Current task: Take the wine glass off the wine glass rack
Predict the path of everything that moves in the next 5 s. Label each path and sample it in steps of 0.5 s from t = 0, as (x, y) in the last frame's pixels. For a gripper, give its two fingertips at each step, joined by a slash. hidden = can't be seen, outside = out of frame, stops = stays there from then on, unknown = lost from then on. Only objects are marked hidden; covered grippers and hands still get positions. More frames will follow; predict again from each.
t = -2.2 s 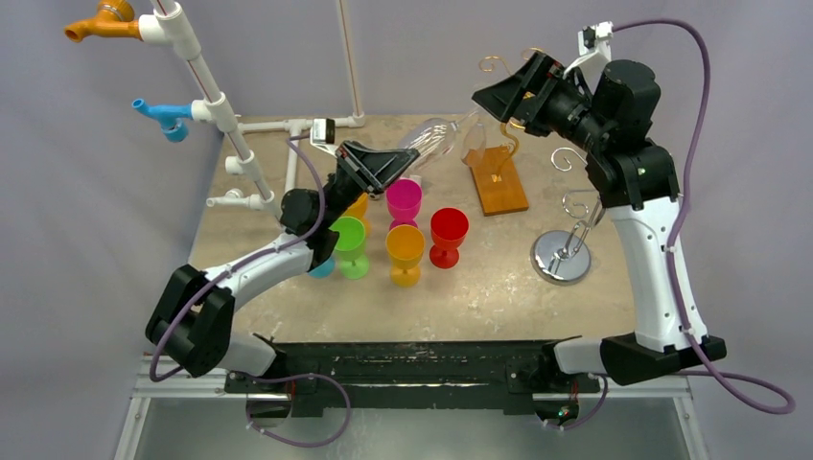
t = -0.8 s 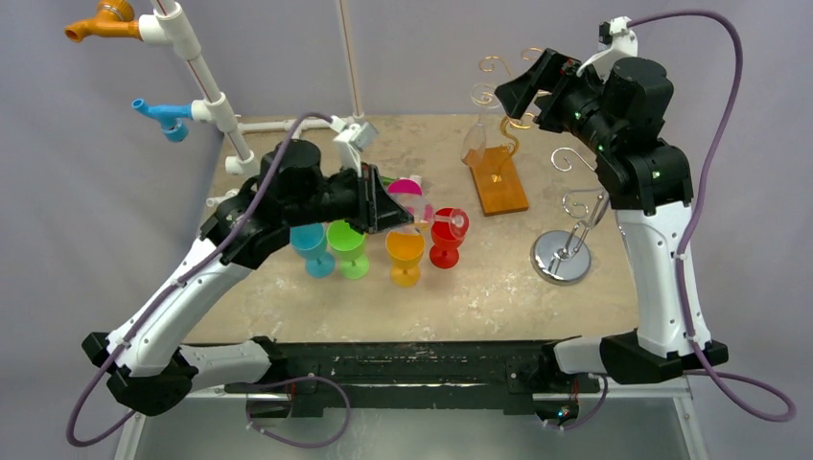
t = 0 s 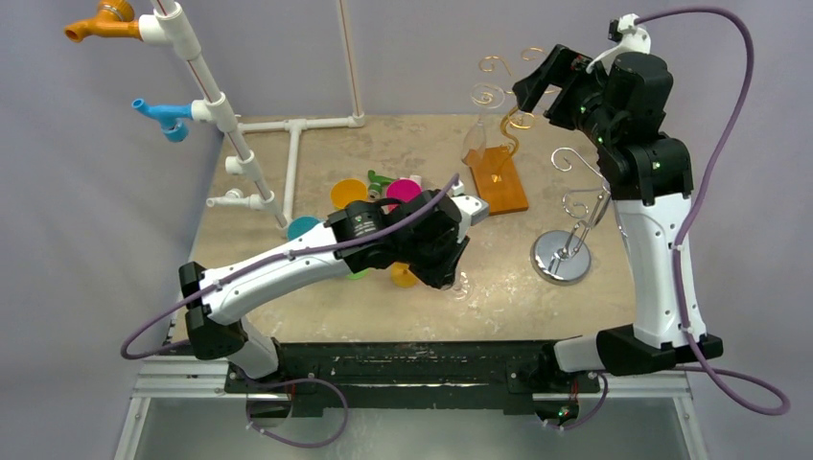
short clear wine glass: (443, 271) (445, 280) (445, 285) (446, 289) stops
robot's left gripper: (450, 278)/(452, 279) (452, 289)/(454, 291) (452, 294)/(453, 296) (449, 290)/(455, 297) (451, 285)/(460, 295) (451, 267)/(468, 284) (400, 186)/(436, 201) (383, 173)/(419, 183) stops
robot's right gripper: (518, 85)/(558, 99) (524, 93)/(561, 109) (519, 94)/(554, 109) (517, 94)/(552, 109) (516, 95)/(551, 110) (516, 95)/(552, 110) (483, 74)/(524, 84) (472, 81)/(514, 86) (468, 86)/(511, 89) (465, 91)/(507, 93) (465, 93)/(505, 95)

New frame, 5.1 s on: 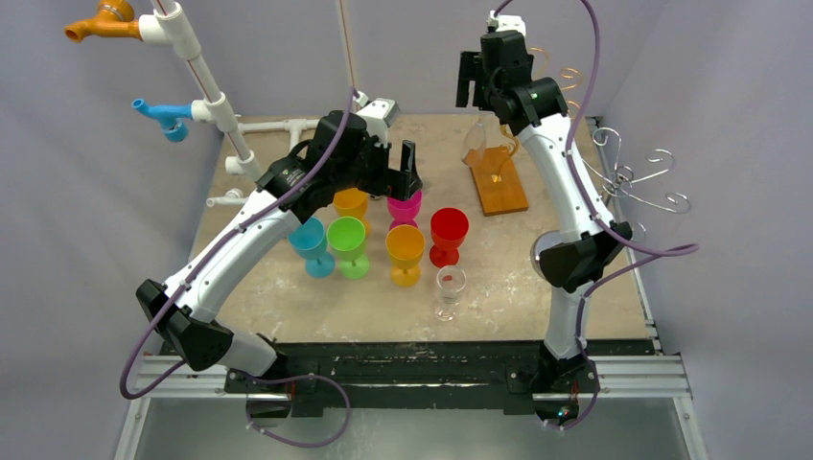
tall clear flute glass: (479, 128) (479, 128) (474, 126) (474, 116) (474, 108) (479, 109) (482, 115) (486, 124) (485, 129) (467, 130) (460, 129)
robot's left gripper: (383, 173)/(420, 183) (383, 172)/(420, 183) (383, 173)/(420, 183) (383, 173)/(420, 184) (383, 173)/(420, 184) (384, 173)/(420, 184) (384, 173)/(420, 184) (389, 172)/(425, 182) (403, 167)/(436, 170) (411, 176)/(436, 170) (408, 172)/(421, 163)
robot's right gripper: (466, 93)/(504, 95) (470, 91)/(503, 93) (466, 89)/(499, 90) (465, 74)/(499, 76) (471, 68)/(505, 70) (477, 67)/(511, 71) (482, 74)/(515, 79) (491, 77)/(525, 83) (489, 86)/(523, 92) (482, 85)/(515, 92) (477, 86)/(507, 95)

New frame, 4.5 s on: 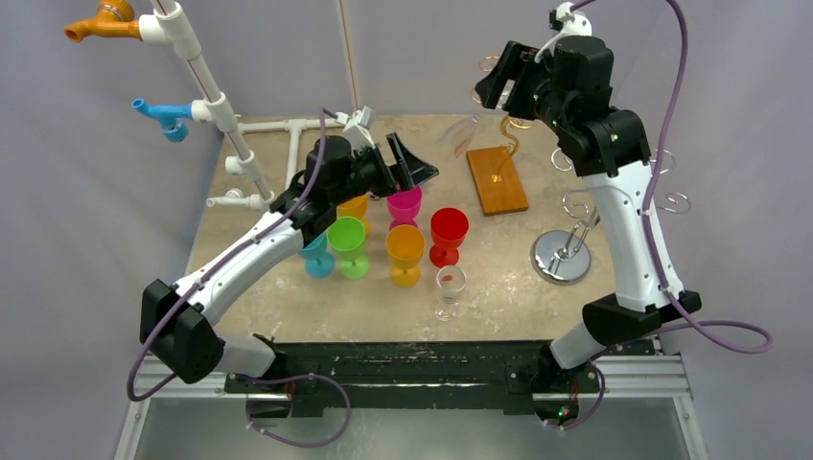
tall clear flute glass: (466, 130) (459, 129) (455, 128) (455, 128) (459, 127) (460, 127) (456, 128) (454, 129) (451, 130) (445, 130) (444, 134)
robot's left gripper: (411, 176)/(435, 170) (408, 171)/(420, 163) (416, 160)/(420, 154) (421, 159)/(422, 153) (423, 161)/(424, 155) (426, 155)/(425, 151) (426, 150)/(424, 147) (423, 147)/(422, 146) (419, 144)/(418, 144) stops
robot's right gripper: (481, 85)/(514, 93) (478, 86)/(508, 95) (493, 78)/(519, 89) (498, 77)/(521, 89) (500, 76)/(522, 89) (499, 76)/(522, 88) (497, 78)/(515, 89) (500, 78)/(516, 91) (505, 82)/(517, 94) (502, 84)/(517, 98) (503, 91)/(524, 104)

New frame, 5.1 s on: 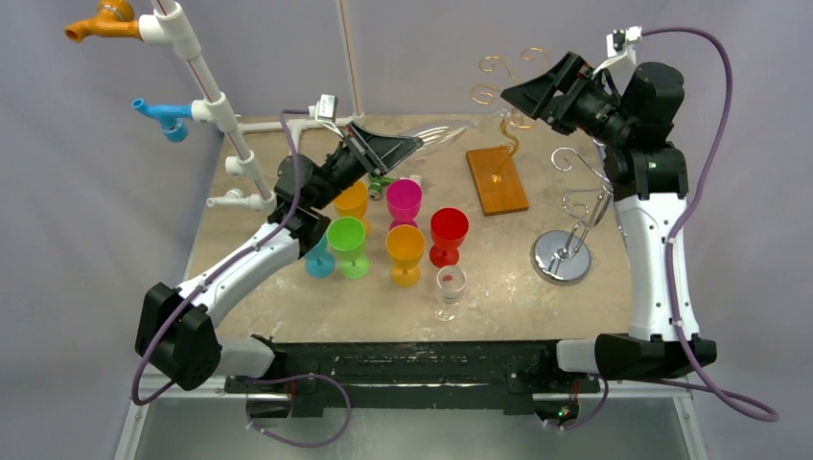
tall clear flute glass: (445, 135) (442, 140) (411, 165) (384, 215) (366, 250) (363, 275) (366, 288) (372, 283) (377, 280) stops
robot's left gripper: (420, 140)/(421, 139) (426, 141)/(427, 141) (389, 160)/(390, 160) (362, 214)/(363, 214) (346, 244)/(348, 244) (345, 263)/(348, 263) (376, 283)/(378, 284) (384, 280)/(386, 282) (383, 280)/(387, 282) (380, 272)/(394, 278) (381, 261)/(403, 270)
robot's right gripper: (505, 92)/(527, 105) (526, 80)/(556, 93) (530, 82)/(563, 96) (524, 96)/(557, 109) (524, 97)/(558, 109) (521, 102)/(554, 113) (519, 105)/(552, 115) stops

